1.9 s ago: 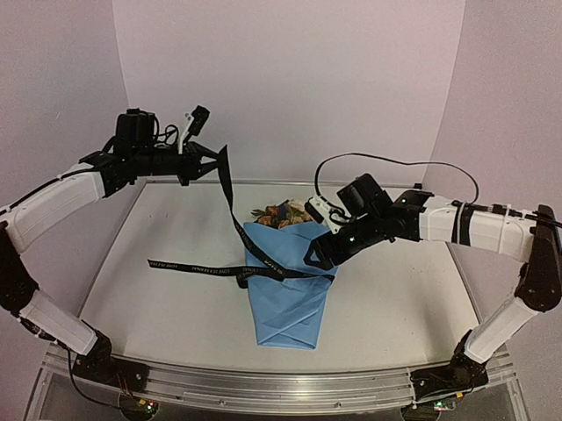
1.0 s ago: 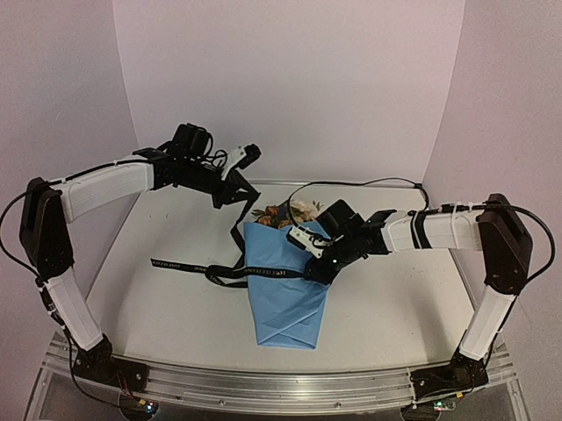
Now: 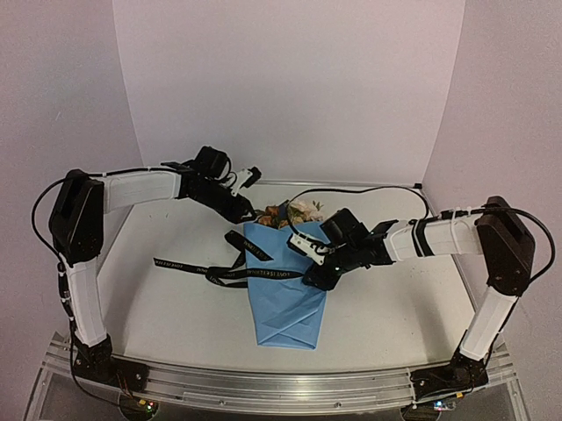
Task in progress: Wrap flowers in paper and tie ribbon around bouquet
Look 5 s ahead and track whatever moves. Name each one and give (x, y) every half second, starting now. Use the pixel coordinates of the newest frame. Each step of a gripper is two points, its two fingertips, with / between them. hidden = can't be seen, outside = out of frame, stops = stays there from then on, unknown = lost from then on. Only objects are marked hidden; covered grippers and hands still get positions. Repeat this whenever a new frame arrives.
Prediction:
black printed ribbon: (235, 268) (235, 268) (235, 268) (235, 268) (235, 268) (237, 267) (240, 267) (244, 269) stops
left gripper: (257, 214)/(251, 220) (239, 224)/(226, 240) (236, 221)/(225, 240) (235, 230)/(228, 245) (239, 237)/(236, 243) (245, 229)/(243, 232) (262, 228)/(260, 231) (275, 245)/(272, 249) (284, 241)/(270, 255) (237, 227)/(222, 246) (190, 212)/(174, 236)
right gripper: (302, 278)/(306, 283) (300, 279)/(305, 284) (300, 279)/(305, 284) (300, 278)/(305, 283) (299, 279)/(303, 285) (299, 275)/(302, 280) (295, 262)/(297, 267) (300, 253)/(302, 259) (310, 241)/(318, 255) (289, 265)/(303, 270) (268, 288)/(288, 285)

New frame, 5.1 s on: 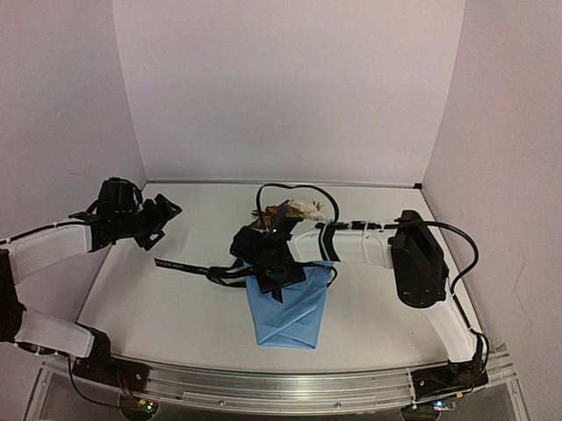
black printed ribbon: (247, 270) (248, 272) (249, 275) (250, 277) (252, 280) (254, 282) (254, 283) (253, 283) (252, 280) (267, 277) (287, 278)
left gripper: (181, 210)/(164, 234) (189, 224)/(173, 249) (197, 238)/(181, 263) (205, 253)/(190, 278) (201, 259)/(193, 271) (195, 262)/(191, 266) (186, 261)/(182, 266) (182, 261)/(177, 265) (177, 260)/(173, 264) (172, 258)/(167, 263) (155, 246)/(145, 257)
right gripper: (264, 293)/(284, 288) (274, 291)/(289, 288) (283, 290)/(294, 289) (292, 289)/(299, 289) (290, 294)/(296, 295) (287, 297)/(298, 300) (287, 305)/(305, 307) (291, 321)/(309, 318) (310, 309)/(316, 309) (366, 282)/(372, 282) (411, 278)/(416, 278)

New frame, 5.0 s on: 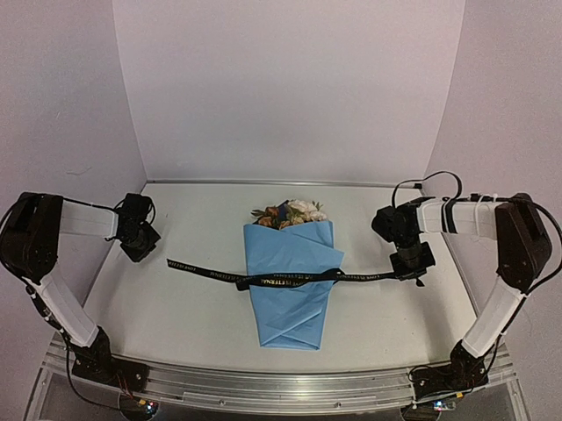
bouquet in blue paper: (290, 274) (290, 274) (290, 274) (290, 274) (288, 273) (286, 273) (283, 272) (280, 271) stops
black printed ribbon: (287, 278) (287, 279) (287, 279) (289, 279) (294, 276) (301, 273) (299, 273) (292, 274) (287, 275) stops
left gripper: (155, 246)/(145, 257) (201, 253)/(190, 275) (236, 256)/(226, 285) (243, 268)/(236, 287) (237, 266)/(232, 278) (226, 259)/(223, 265) (216, 258)/(213, 262) (206, 260)/(203, 265) (202, 253)/(197, 262) (213, 250)/(207, 261) (227, 263)/(222, 274)
right gripper: (411, 278)/(416, 278) (410, 281)/(415, 281) (410, 278)/(415, 278) (411, 277)/(417, 277) (416, 275)/(421, 275) (421, 273)/(427, 273) (421, 275)/(427, 275) (417, 277)/(426, 279) (398, 276)/(408, 279) (365, 275)/(377, 281) (356, 281)/(371, 290)

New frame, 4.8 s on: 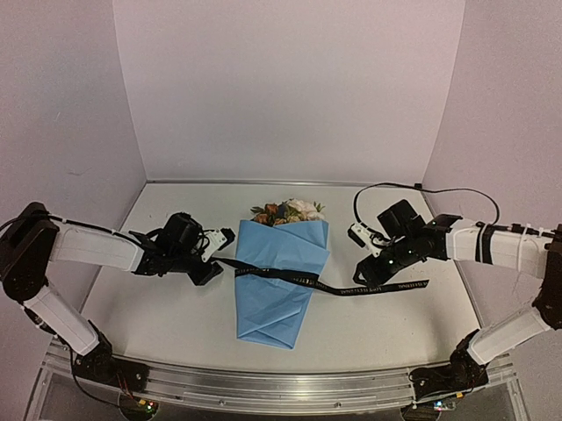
bouquet in blue paper: (278, 271) (278, 271) (278, 271) (278, 271) (278, 270) (286, 258) (285, 258) (280, 270) (283, 278) (287, 280) (287, 280)
black printed ribbon: (286, 275) (286, 275) (286, 275) (286, 275) (286, 272) (287, 263) (294, 266) (296, 279) (287, 285) (287, 287) (295, 288)
left gripper: (223, 262)/(220, 272) (232, 263)/(225, 277) (236, 263)/(227, 276) (235, 264)/(227, 275) (231, 259)/(227, 266) (209, 250)/(208, 255) (183, 255)/(182, 259) (163, 265)/(163, 269) (163, 255)/(162, 259) (186, 228)/(184, 234) (199, 221)/(197, 226)
right gripper: (355, 279)/(369, 288) (357, 285)/(374, 295) (344, 295)/(359, 302) (320, 298)/(332, 304) (315, 284)/(320, 290) (348, 272)/(353, 278) (376, 271)/(379, 277) (390, 284)/(392, 289) (398, 296)/(401, 302) (373, 293)/(384, 301) (287, 266)/(299, 278)

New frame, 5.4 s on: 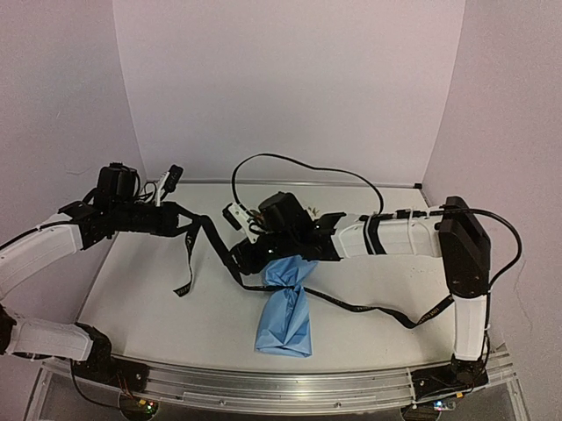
black printed ribbon: (295, 288) (301, 290) (315, 295) (316, 296) (317, 297) (317, 297) (317, 297) (317, 297) (316, 297) stops
left gripper: (198, 218)/(196, 224) (209, 231)/(207, 237) (238, 265)/(236, 271) (265, 276)/(262, 280) (277, 282)/(274, 286) (277, 287)/(272, 291) (275, 290)/(269, 296) (275, 289)/(266, 297) (280, 278)/(267, 290) (279, 265)/(274, 276) (278, 252)/(282, 262)
right gripper: (232, 258)/(242, 273) (250, 262)/(255, 269) (296, 279)/(300, 285) (323, 292)/(327, 297) (328, 302)/(335, 309) (328, 298)/(338, 306) (326, 291)/(331, 303) (326, 296)/(330, 304) (336, 301)/(339, 309) (366, 304)/(378, 315) (397, 307)/(419, 320)

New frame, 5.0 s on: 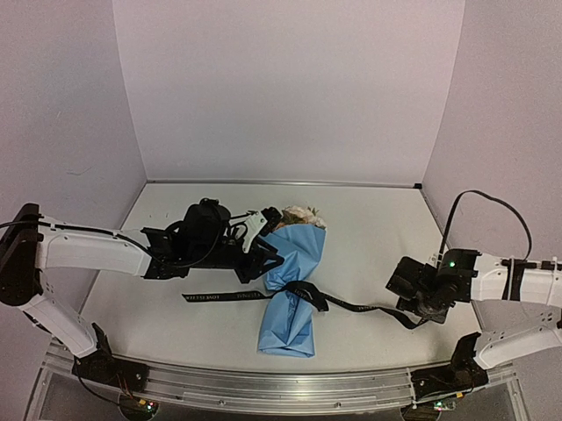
black printed ribbon: (312, 297) (312, 297) (312, 297) (304, 292) (295, 288) (285, 284) (284, 283) (282, 281) (280, 279) (278, 278) (276, 276)
left gripper: (278, 251)/(283, 261) (277, 249)/(283, 260) (276, 251)/(282, 261) (270, 228)/(270, 233) (274, 220)/(274, 232) (278, 211)/(277, 231) (283, 215)/(280, 233) (288, 216)/(285, 226) (286, 215)/(285, 220) (276, 215)/(274, 221) (265, 216)/(263, 221)
right gripper: (400, 307)/(421, 320) (417, 318)/(433, 334) (418, 321)/(425, 330) (387, 264)/(393, 268) (341, 247)/(345, 251) (295, 230)/(298, 234) (286, 226)/(290, 230) (297, 236)/(302, 241) (309, 252)/(314, 258) (314, 270)/(319, 276) (319, 288)/(324, 293)

